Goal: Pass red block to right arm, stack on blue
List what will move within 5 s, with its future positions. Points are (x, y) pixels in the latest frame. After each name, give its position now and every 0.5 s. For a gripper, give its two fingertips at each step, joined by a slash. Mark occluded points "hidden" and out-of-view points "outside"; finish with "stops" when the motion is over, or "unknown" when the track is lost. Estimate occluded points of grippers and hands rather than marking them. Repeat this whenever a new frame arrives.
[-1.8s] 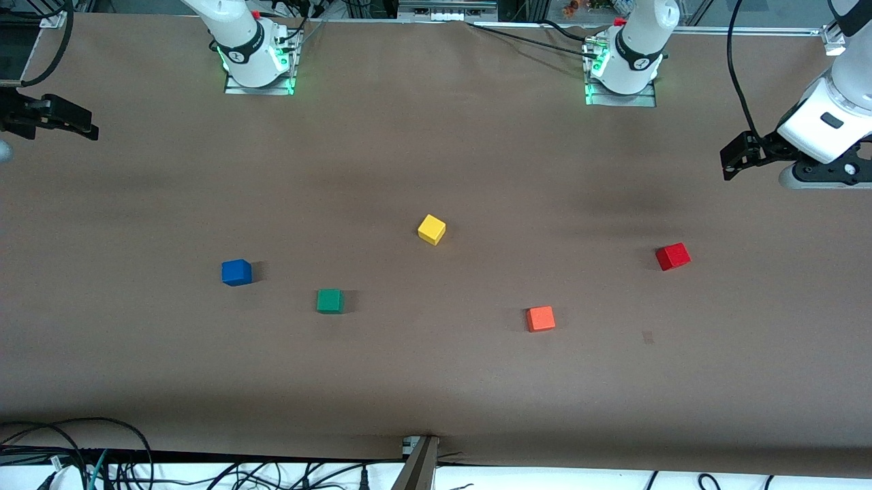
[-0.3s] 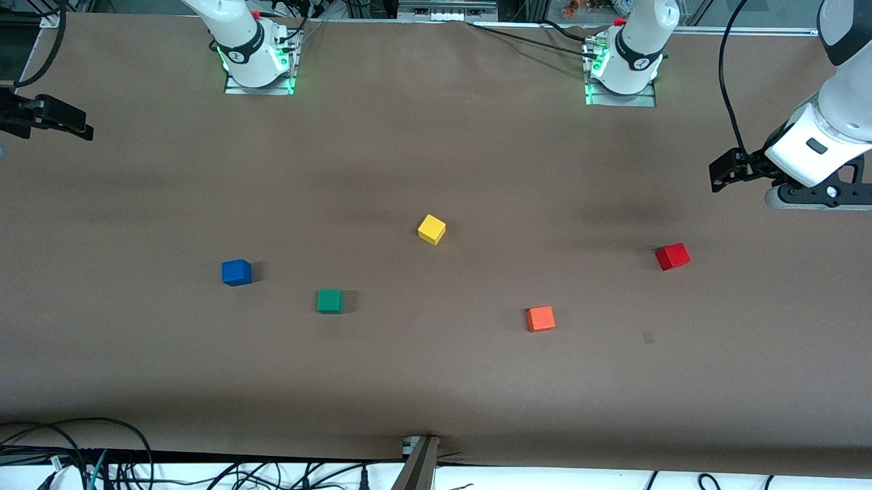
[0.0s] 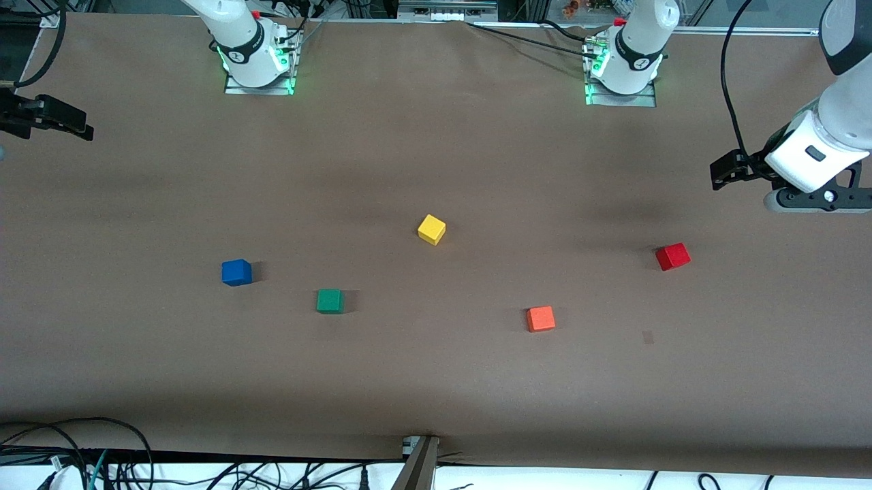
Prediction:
red block: (673, 256) (673, 256) (673, 256) (673, 256) (673, 256) (673, 257) (674, 260) (674, 279) (629, 289) (566, 280) (503, 267)
robot's left gripper: (715, 184)/(769, 185) (707, 202)/(753, 199) (688, 249)/(728, 244) (665, 261)/(701, 254) (657, 263)/(690, 255) (654, 258)/(684, 251) (659, 260)/(678, 256) (669, 272)/(691, 278) (618, 278)/(634, 295) (549, 273)/(557, 294) (493, 259)/(496, 286)
robot's right gripper: (32, 134)/(89, 135) (31, 134)/(88, 135) (31, 134)/(88, 135) (31, 134)/(88, 136) (31, 134)/(88, 136) (36, 139)/(92, 140) (37, 139)/(93, 140) (44, 143)/(99, 144) (72, 155)/(122, 154) (127, 173)/(162, 170) (201, 198)/(220, 192)

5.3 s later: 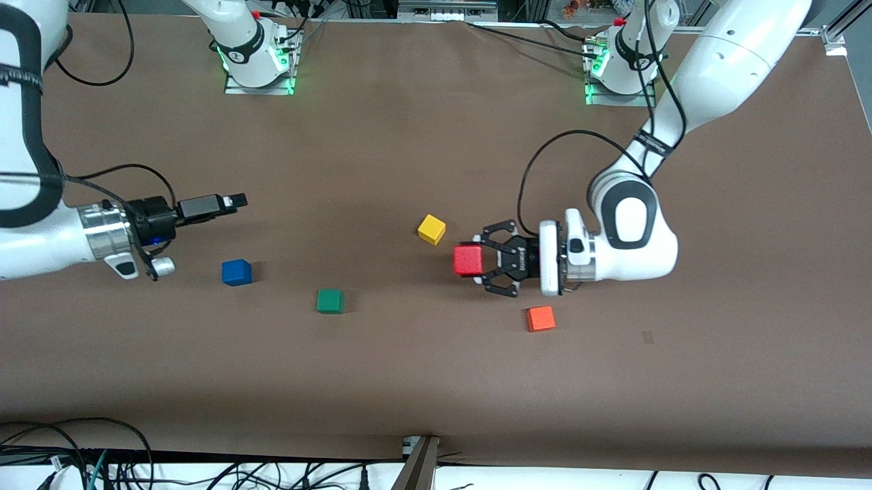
red block: (469, 260) (436, 250) (402, 240) (394, 241) (392, 242) (392, 243) (390, 245) (366, 251) (317, 255) (259, 255) (221, 257)
robot's left gripper: (459, 246)/(460, 274) (422, 229)/(422, 256) (396, 228)/(397, 255) (384, 228)/(386, 255) (384, 230)/(386, 256) (381, 232)/(385, 259) (381, 226)/(389, 271) (394, 236)/(403, 282) (421, 242)/(427, 287) (446, 238)/(449, 282) (502, 226)/(501, 268)
robot's right gripper: (237, 206)/(247, 199) (295, 226)/(295, 221) (350, 237)/(347, 237) (376, 239)/(377, 240) (388, 240)/(389, 240) (389, 242)/(390, 243) (389, 242)/(389, 243) (368, 251)/(370, 250) (308, 257)/(318, 252) (242, 257)/(261, 250) (203, 266)/(226, 260)

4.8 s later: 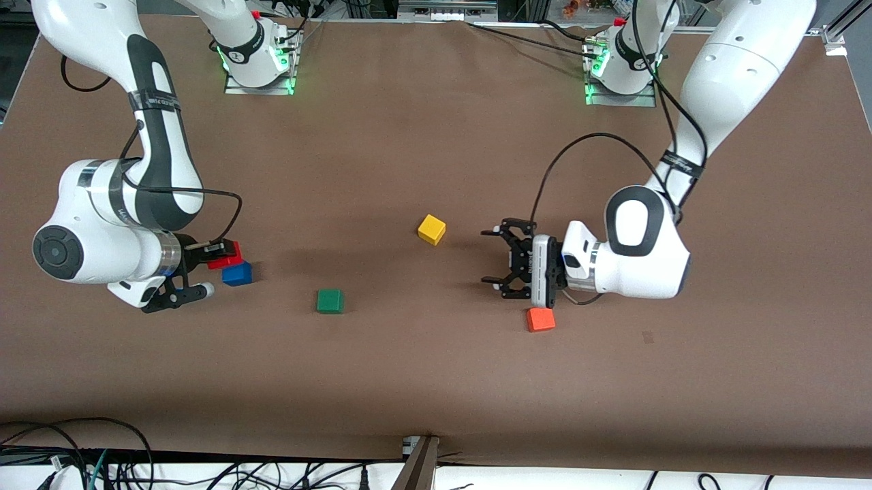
robot's left gripper: (481, 234)/(481, 277) (542, 219)/(543, 260) (607, 203)/(621, 243) (655, 179)/(697, 209) (726, 187)/(782, 201) (739, 172)/(797, 174) stops

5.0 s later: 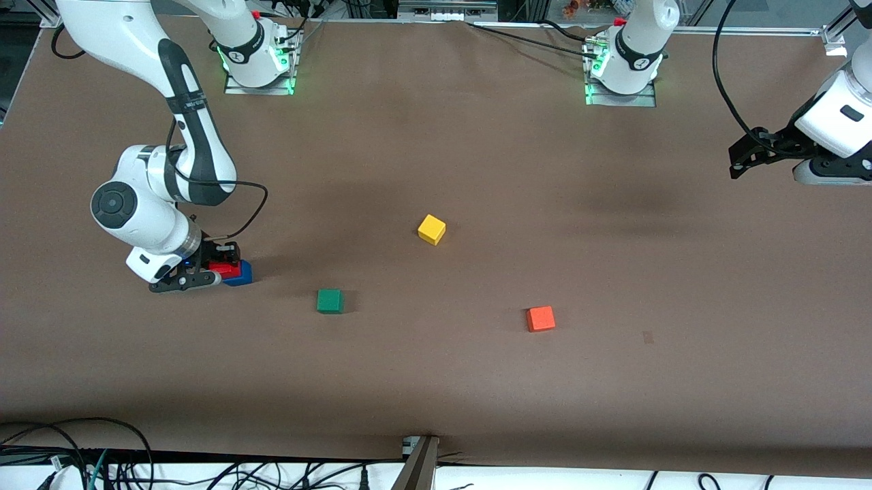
robot's right gripper: (212, 267)/(234, 264) (211, 268)/(234, 264) (212, 268)/(234, 264) (212, 268)/(234, 264) (211, 268)/(235, 264) (196, 273)/(235, 266) (160, 252)/(204, 244) (110, 211)/(159, 205) (76, 175)/(130, 175) (67, 145)/(122, 148) (56, 140)/(113, 141)

